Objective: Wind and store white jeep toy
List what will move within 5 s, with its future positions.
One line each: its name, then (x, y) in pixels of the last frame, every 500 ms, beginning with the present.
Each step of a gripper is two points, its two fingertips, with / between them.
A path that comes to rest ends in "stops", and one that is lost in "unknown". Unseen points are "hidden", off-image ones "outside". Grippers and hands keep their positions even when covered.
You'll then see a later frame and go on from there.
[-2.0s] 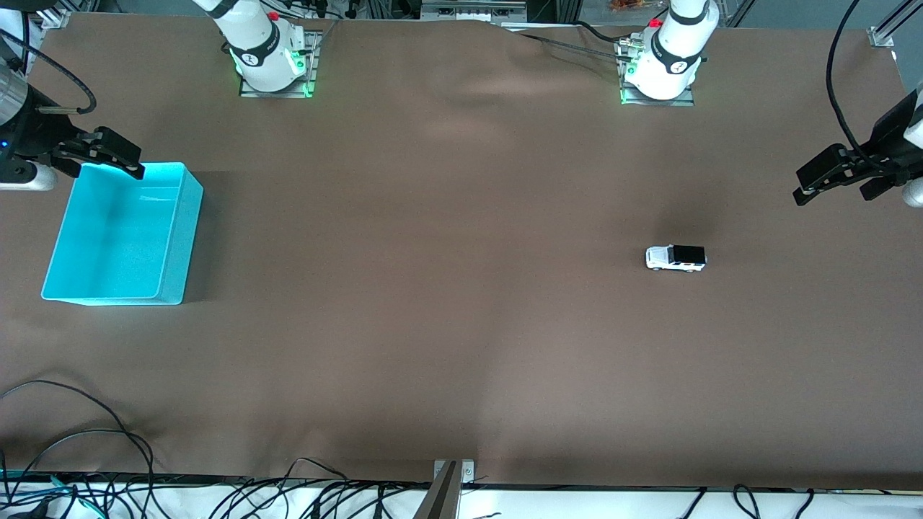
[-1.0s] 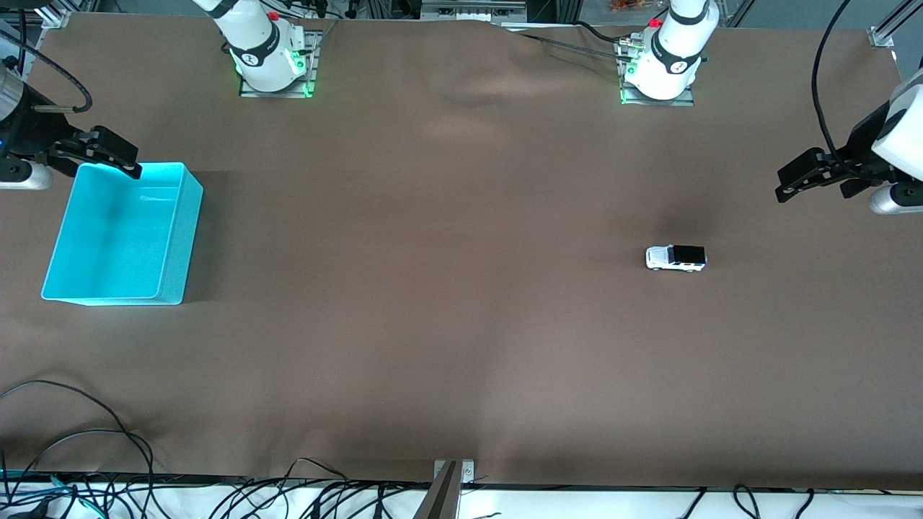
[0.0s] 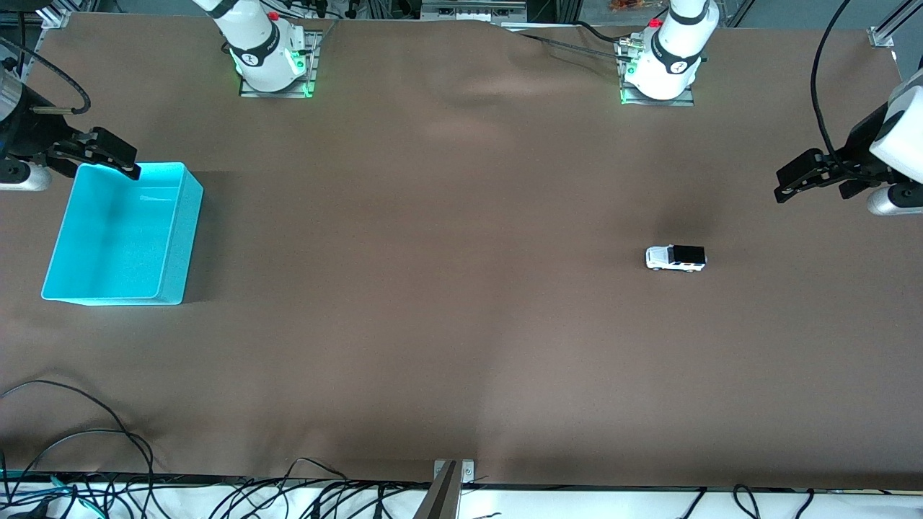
robot's left gripper: (780, 196)/(840, 192) (779, 196)/(839, 192) (778, 194)/(838, 190) (773, 195)/(832, 191) (758, 206)/(814, 202) (753, 215)/(804, 200) (750, 237)/(781, 197) (732, 268)/(738, 221) (710, 280)/(709, 239) (699, 276)/(693, 238) (690, 279)/(685, 242)

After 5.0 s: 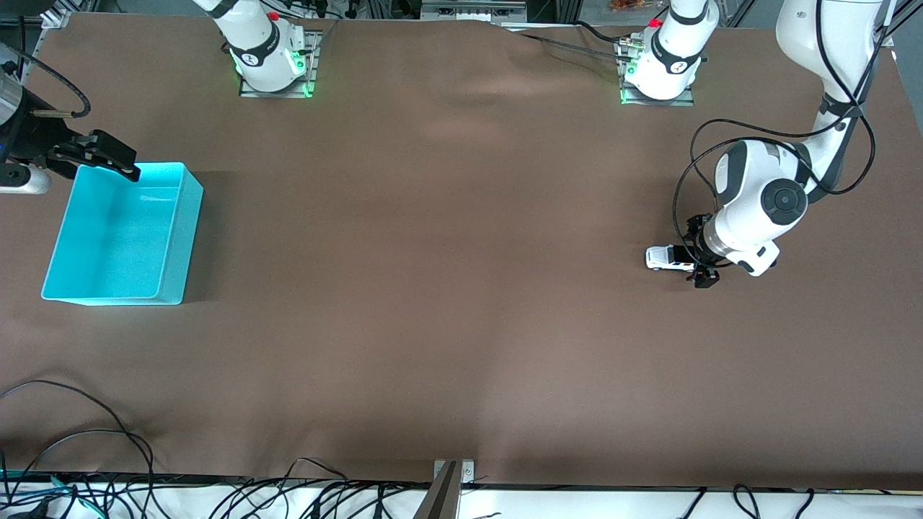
white toy jeep with black roof: (676, 258) (676, 258) (675, 260) (674, 262) (643, 257) (605, 252) (581, 251) (587, 254) (611, 258) (645, 263) (679, 268)
robot's left gripper: (690, 279)/(685, 242) (685, 275)/(681, 244) (682, 269)/(679, 250) (681, 272)/(678, 253) (649, 267)/(647, 248) (610, 260)/(609, 241) (582, 260)/(580, 241) (587, 261)/(584, 242) (613, 268)/(610, 249) (640, 272)/(638, 253) (682, 278)/(680, 258)

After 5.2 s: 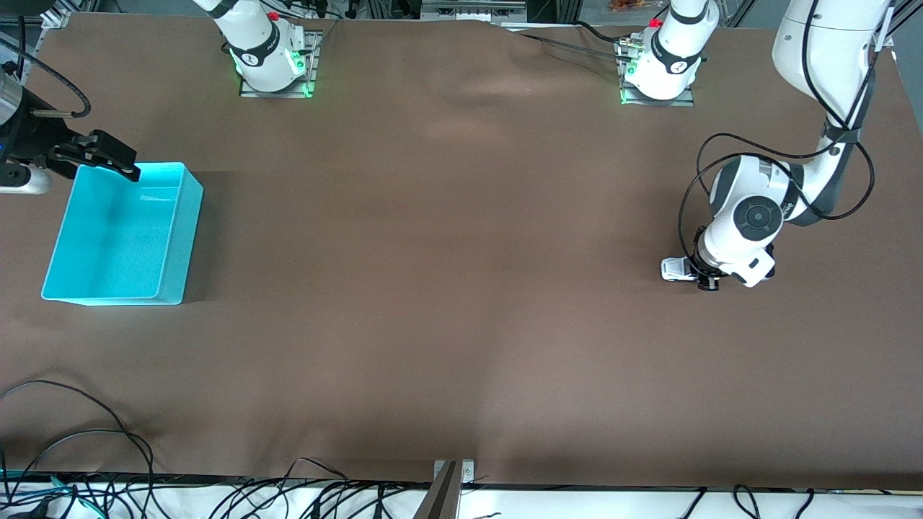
white toy jeep with black roof: (692, 270) (705, 271) (689, 270) (636, 267) (543, 263) (417, 257) (290, 253) (227, 251) (210, 251) stops
robot's left gripper: (698, 279)/(695, 260) (711, 280)/(709, 260) (763, 296)/(760, 257) (791, 293)/(801, 250) (807, 291)/(845, 257) (813, 268)/(866, 248) (791, 258)/(848, 246) (770, 221)/(828, 213) (756, 215)/(815, 209) stops

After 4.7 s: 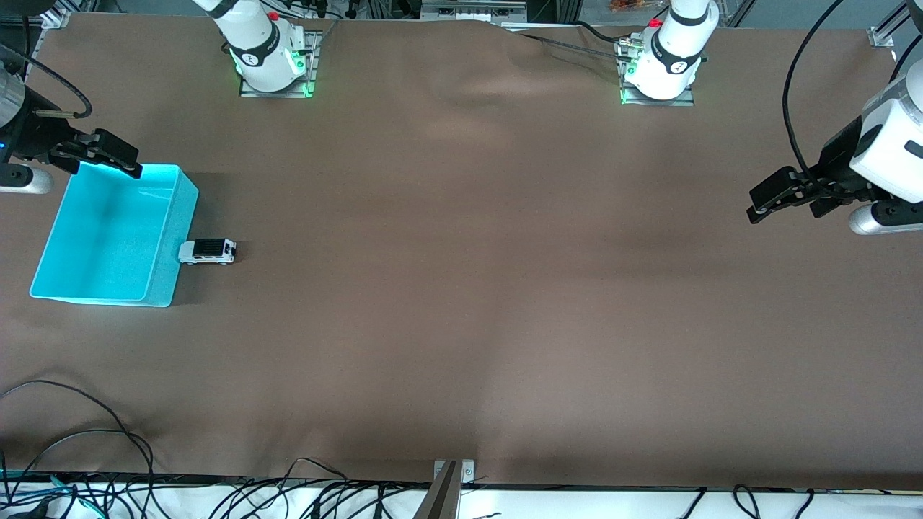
robot's right gripper: (80, 169)/(136, 172) (84, 165)/(140, 169) (102, 173)/(155, 176) (132, 187)/(181, 191) (165, 204)/(209, 207) (186, 212)/(226, 215) (188, 209)/(218, 228) (202, 214)/(220, 243) (209, 223)/(217, 255) (207, 229)/(210, 262) (202, 232)/(206, 265)

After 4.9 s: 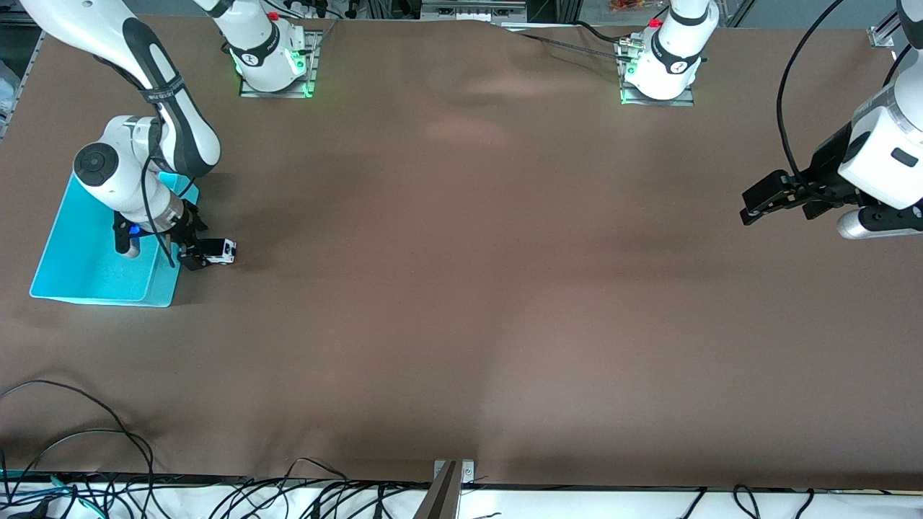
white toy jeep with black roof: (208, 251) (208, 251) (208, 251) (209, 254) (213, 257) (207, 259) (198, 251) (157, 238) (136, 225) (119, 215) (121, 218)
robot's right gripper: (203, 231)/(207, 264) (203, 233)/(208, 266) (207, 243)/(209, 261) (203, 248)/(206, 266) (215, 249)/(219, 267) (201, 253)/(209, 272) (191, 243)/(205, 258) (148, 231)/(167, 243) (101, 216)/(123, 225) (112, 211)/(133, 219) (112, 213)/(133, 220)

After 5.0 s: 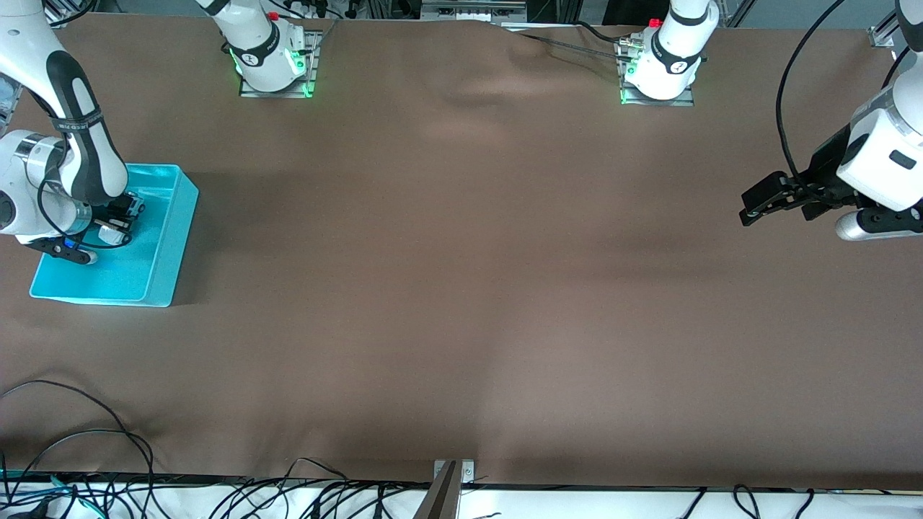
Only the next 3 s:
robot's right gripper: (112, 213)/(133, 220) (111, 213)/(138, 222) (103, 209)/(142, 222) (111, 209)/(151, 225) (109, 209)/(146, 229) (107, 199)/(145, 218) (101, 182)/(144, 199)

